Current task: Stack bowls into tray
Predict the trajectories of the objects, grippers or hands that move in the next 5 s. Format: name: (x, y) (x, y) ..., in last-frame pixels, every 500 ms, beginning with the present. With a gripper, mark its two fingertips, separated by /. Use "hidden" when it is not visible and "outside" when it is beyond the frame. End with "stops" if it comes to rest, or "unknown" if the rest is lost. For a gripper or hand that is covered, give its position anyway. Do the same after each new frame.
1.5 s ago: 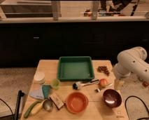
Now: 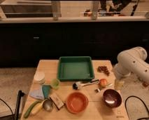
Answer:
robot's right gripper: (118, 89)/(113, 72) (122, 95)/(115, 77) (126, 100)/(117, 81) (130, 106)/(118, 87) (131, 111)/(119, 92) (132, 115)/(119, 96) (128, 114)/(120, 103) (124, 110)/(122, 107) (129, 114)/(120, 102) (130, 116)/(116, 98) (127, 115)/(113, 98)

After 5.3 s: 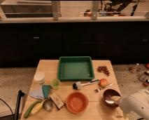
purple bowl: (112, 98) (111, 97) (111, 96) (110, 95) (109, 93) (108, 92) (107, 91) (106, 91) (104, 91) (102, 91) (99, 91)
robot's right gripper: (125, 115)/(111, 98) (120, 110)/(113, 101) (117, 105)/(116, 104) (116, 105)/(115, 104) (116, 103)/(116, 102) (116, 101)/(115, 100) (115, 98)/(114, 97) (113, 96)/(112, 95) (112, 94)/(111, 93) (109, 91)/(108, 90) (107, 90)/(106, 89)

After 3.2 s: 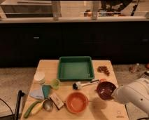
purple bowl: (107, 91) (105, 91) (103, 91) (101, 91) (99, 91) (97, 91) (95, 91) (93, 92) (90, 92) (88, 92) (86, 92)
robot's right gripper: (114, 97)/(113, 96) (112, 95)/(111, 94) (111, 93)/(110, 92) (108, 90)/(107, 90) (107, 90)/(106, 89) (105, 91)/(104, 90) (103, 92)/(102, 91) (101, 94)/(100, 93) (99, 95)/(98, 95) (98, 96)/(97, 96) (96, 96)/(95, 95)

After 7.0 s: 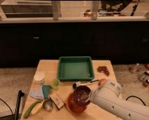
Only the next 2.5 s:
purple bowl: (82, 96) (80, 96) (76, 97) (76, 98) (76, 99) (77, 101)
robot's right gripper: (92, 99)/(91, 98) (89, 98)/(88, 98) (85, 99)/(84, 99) (86, 100)/(83, 100) (91, 102)/(79, 98) (92, 103)/(76, 97)

